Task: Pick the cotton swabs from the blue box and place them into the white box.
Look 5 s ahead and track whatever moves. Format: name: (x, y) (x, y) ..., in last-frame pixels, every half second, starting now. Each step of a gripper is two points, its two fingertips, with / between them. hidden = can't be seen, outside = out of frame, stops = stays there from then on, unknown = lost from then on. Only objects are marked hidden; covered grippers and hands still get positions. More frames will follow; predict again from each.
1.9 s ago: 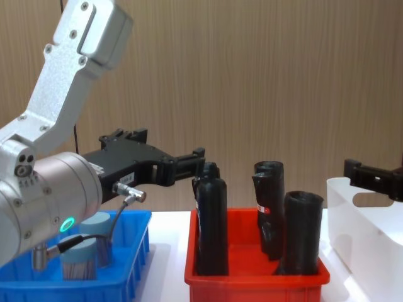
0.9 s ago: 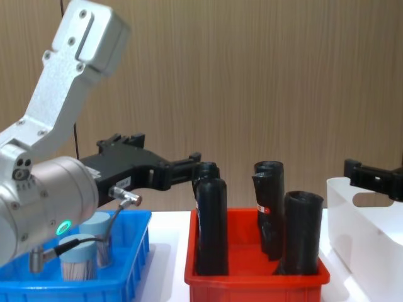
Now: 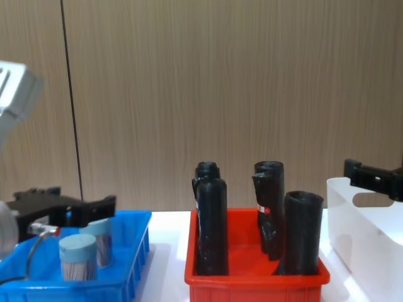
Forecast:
clear swab jar with blue lid: (79, 261) (79, 261) (79, 261) (79, 261) (79, 261) (82, 247) (87, 224) (113, 203) (145, 182) (179, 170) (209, 188)
left gripper: (113, 205)/(57, 194) (87, 231)/(32, 225) (94, 240)/(43, 235) (103, 247)/(54, 240) (103, 252)/(69, 246) (105, 240)/(76, 233) (108, 215)/(79, 209) (134, 193)/(108, 185) (166, 170)/(142, 161) (200, 156)/(176, 147) (228, 170)/(205, 163)

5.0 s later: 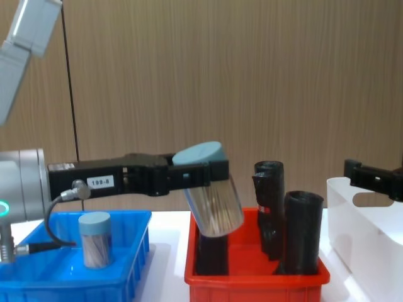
clear swab jar with blue lid: (209, 188) (215, 196) (216, 196) (216, 197) (217, 197) (217, 197) (217, 197) (215, 198) (214, 199) (214, 198) (218, 193)
left gripper: (228, 170)/(205, 163) (234, 176)/(212, 171) stops
right gripper: (347, 169)/(402, 159) (347, 169)/(402, 159) (328, 181)/(379, 166) (310, 193)/(355, 173) (292, 204)/(331, 180) (260, 220)/(296, 192) (227, 231)/(263, 201) (198, 235)/(238, 204) (195, 230)/(223, 207) (193, 226)/(215, 208) (198, 220)/(220, 202)

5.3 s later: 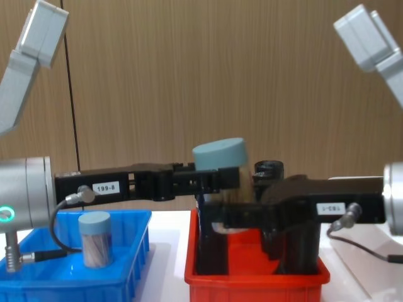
clear swab jar with blue lid: (224, 185) (284, 162) (363, 138) (399, 142) (401, 184) hidden hidden hidden hidden hidden hidden
left gripper: (239, 177)/(210, 170) (239, 177)/(210, 170) (239, 177)/(210, 170) (239, 177)/(210, 170) (239, 177)/(210, 170) (239, 181)/(208, 172) (239, 184)/(204, 173) (234, 185)/(191, 171) (227, 184)/(178, 167) (216, 173)/(162, 153) (207, 164)/(150, 143)
right gripper: (205, 212)/(227, 194) (263, 187)/(283, 172) (339, 160)/(356, 150) (387, 159)/(402, 149) (398, 182)/(402, 173) (394, 188)/(402, 178) (386, 190)/(402, 179) (368, 186)/(402, 174) (353, 181)/(402, 170) (349, 174)/(402, 163) (347, 169)/(402, 159)

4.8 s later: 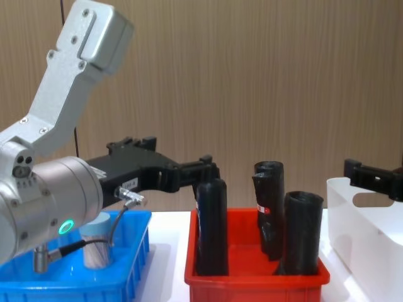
black garbage bag roll: (301, 239) (301, 239) (301, 239) (301, 239) (301, 239) (301, 239) (301, 239) (298, 233) (303, 192) (332, 166) (368, 144)
left gripper: (208, 166)/(152, 145) (204, 161)/(147, 140) (201, 158)/(144, 137) stops
right gripper: (347, 169)/(402, 159) (347, 169)/(402, 159) (344, 172)/(402, 162) (324, 195)/(376, 184) (302, 218)/(351, 206) (285, 222)/(329, 211) (282, 222)/(311, 212) (281, 213)/(304, 204) (289, 161)/(310, 155) (320, 134)/(341, 128) (357, 112)/(379, 107)

